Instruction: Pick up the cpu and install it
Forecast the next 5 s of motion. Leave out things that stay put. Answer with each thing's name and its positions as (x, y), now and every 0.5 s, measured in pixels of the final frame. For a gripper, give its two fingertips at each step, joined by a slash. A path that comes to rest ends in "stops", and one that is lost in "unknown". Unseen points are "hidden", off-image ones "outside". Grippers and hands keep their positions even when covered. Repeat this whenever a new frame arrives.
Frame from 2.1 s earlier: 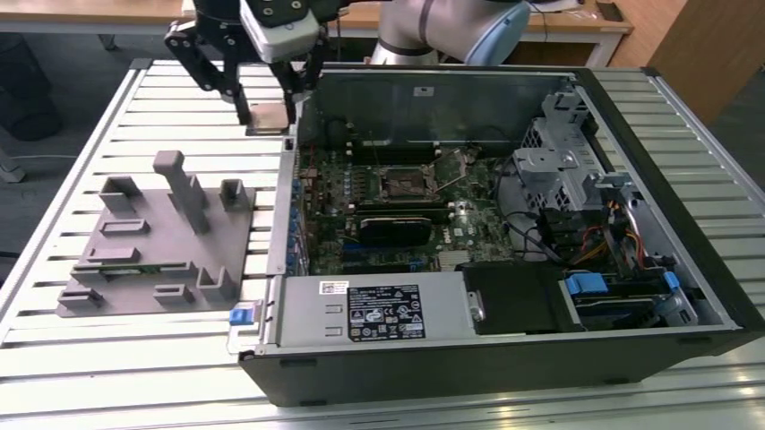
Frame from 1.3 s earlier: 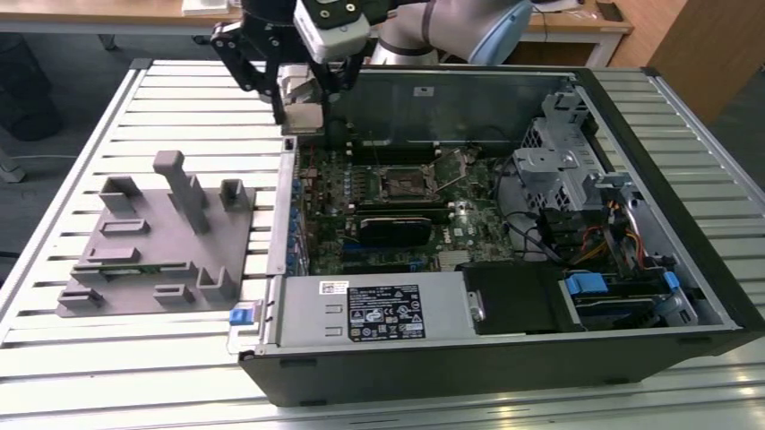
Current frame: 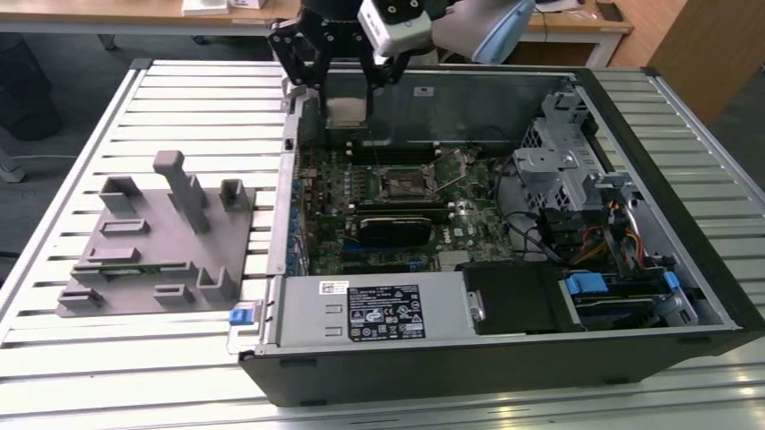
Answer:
square silver CPU: (345, 112) (355, 109) (365, 107) (378, 106) (391, 105) (406, 105) stops
gripper: (365, 118)/(328, 119) (374, 116)/(337, 116) (382, 113)/(346, 113) (394, 112)/(358, 112) (407, 111)/(372, 112) (422, 111)/(387, 112) stops

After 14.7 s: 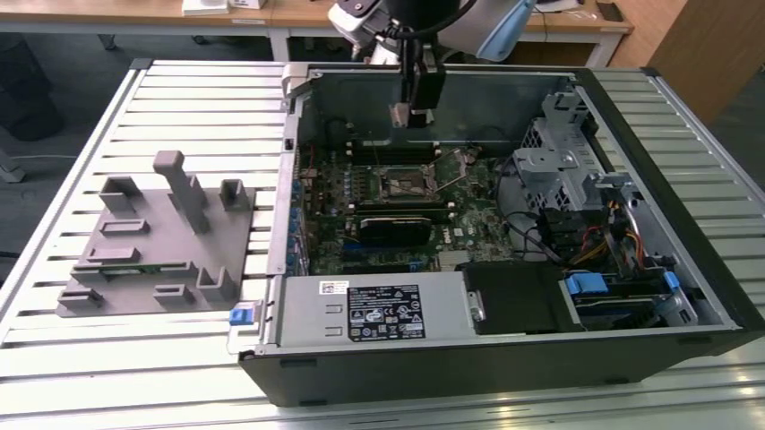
square silver CPU: (412, 115) (414, 116) (415, 118) (417, 120) (417, 123) (417, 126) (417, 130) (416, 134) (415, 138) (415, 141) (414, 145)
gripper: (414, 131)/(409, 110) (416, 131)/(411, 110) (418, 132)/(413, 111) (420, 135)/(414, 114) (420, 138)/(414, 117) (419, 141)/(413, 120) (418, 146)/(413, 125) (418, 149)/(413, 128) (417, 153)/(412, 132) (416, 156)/(411, 136) (416, 161)/(411, 140)

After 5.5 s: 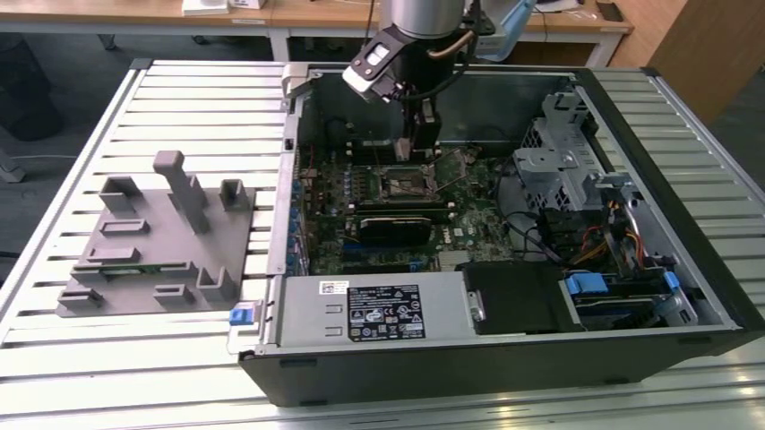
square silver CPU: (414, 148) (413, 152) (412, 155) (412, 158) (412, 161) (411, 163) (411, 166) (411, 168) stops
gripper: (415, 163)/(410, 143) (414, 166)/(410, 146) (413, 170)/(409, 150) (413, 173)/(409, 153) (413, 176)/(408, 156) (412, 179)/(408, 158) (412, 180)/(408, 160) (411, 182)/(407, 162) stops

